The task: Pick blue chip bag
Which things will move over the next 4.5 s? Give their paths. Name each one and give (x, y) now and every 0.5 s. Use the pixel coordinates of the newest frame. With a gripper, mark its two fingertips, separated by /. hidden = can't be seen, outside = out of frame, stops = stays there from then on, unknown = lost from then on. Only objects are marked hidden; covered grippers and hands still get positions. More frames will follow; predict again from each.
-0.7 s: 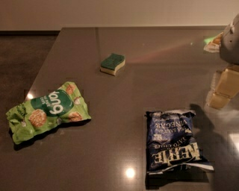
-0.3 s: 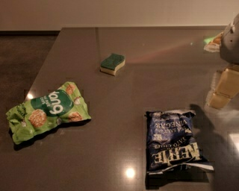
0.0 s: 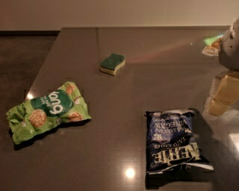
blue chip bag: (174, 142) (174, 142) (174, 142) (174, 142) (174, 142) (173, 138) (173, 134) (175, 127) (178, 114) (182, 103)
robot gripper: (203, 52)/(209, 113) (189, 69)/(196, 138) (179, 84)/(188, 154) (174, 95)/(185, 163) (177, 100)/(189, 167) (177, 109)/(186, 158) (179, 116)/(184, 144) (182, 116)/(185, 128) (186, 104)/(187, 112) (192, 93)/(193, 101)

